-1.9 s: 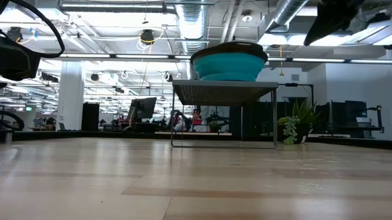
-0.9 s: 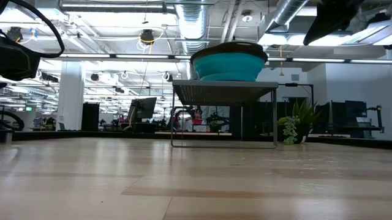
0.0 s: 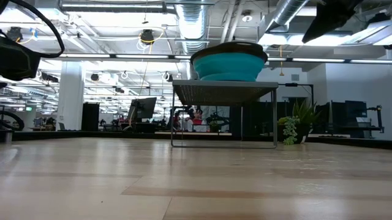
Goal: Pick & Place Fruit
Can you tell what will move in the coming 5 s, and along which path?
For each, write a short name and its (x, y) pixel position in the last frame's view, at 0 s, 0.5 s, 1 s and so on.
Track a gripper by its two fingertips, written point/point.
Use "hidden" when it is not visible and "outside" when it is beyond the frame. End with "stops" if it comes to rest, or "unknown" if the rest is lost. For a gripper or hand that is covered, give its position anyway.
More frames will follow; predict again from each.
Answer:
small orange fruit: hidden (31, 105) (123, 37) (166, 11) (202, 11) hidden hidden hidden hidden hidden hidden
robot's left gripper: outside (34, 118)/(48, 111) (127, 49)/(135, 37) outside (212, 15)/(218, 7) (219, 35)/(226, 29) (219, 30)/(229, 19) outside outside outside outside
robot's right gripper: (302, 43)/(302, 43) (306, 34)/(306, 34) (307, 36)/(307, 36) (307, 36)/(307, 36) (307, 36)/(307, 36) (308, 37)/(308, 37) (309, 38)/(309, 38) (309, 38)/(309, 38) (314, 40)/(314, 40) stops

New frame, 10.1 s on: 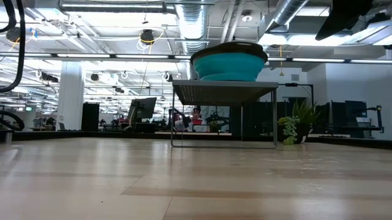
red-orange fruit: hidden hidden hidden hidden (26, 134) (138, 86) (216, 18) (219, 22) hidden hidden hidden
robot's left gripper: outside outside outside outside (38, 142)/(18, 143) (171, 90)/(169, 83) (233, 20)/(236, 11) (221, 24)/(226, 20) (215, 32)/(222, 27) (215, 32)/(225, 23) (217, 31)/(226, 20)

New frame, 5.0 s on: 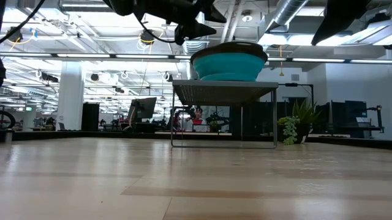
robot's left gripper: (217, 31)/(226, 20) (219, 28)/(226, 19) (221, 25)/(226, 18) outside outside outside outside outside outside outside outside
robot's right gripper: (312, 45)/(312, 45) (308, 47)/(308, 47) (309, 47)/(309, 47) (317, 34)/(317, 34) (324, 22)/(324, 22) (330, 23)/(330, 23) (331, 25)/(331, 25) (331, 26)/(331, 26) (335, 31)/(335, 31) (336, 33)/(336, 33) (337, 34)/(337, 34)

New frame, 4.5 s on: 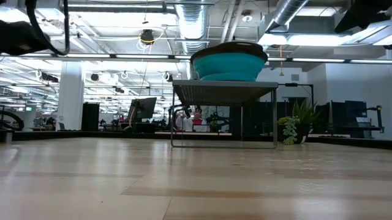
red fruit: hidden hidden hidden hidden hidden hidden hidden (58, 97) (162, 22) (190, 1) (200, 2)
robot's left gripper: outside outside (11, 126)/outside outside outside outside outside (45, 117)/(17, 112) (179, 23)/(179, 15) (195, 3)/outside (208, 14)/(212, 10)

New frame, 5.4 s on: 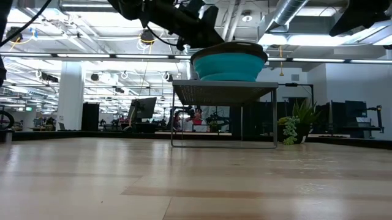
robot's left gripper: (219, 45)/(224, 42) (215, 47)/(225, 42) (213, 15)/(220, 8) outside outside outside outside outside outside outside outside
robot's right gripper: (330, 36)/(330, 36) (332, 38)/(332, 38) (332, 38)/(332, 38) (332, 38)/(332, 38) (332, 38)/(332, 38) (332, 37)/(332, 37) (333, 38)/(333, 38) (334, 38)/(334, 38) (334, 38)/(334, 38) (335, 40)/(335, 40) (337, 42)/(337, 42)

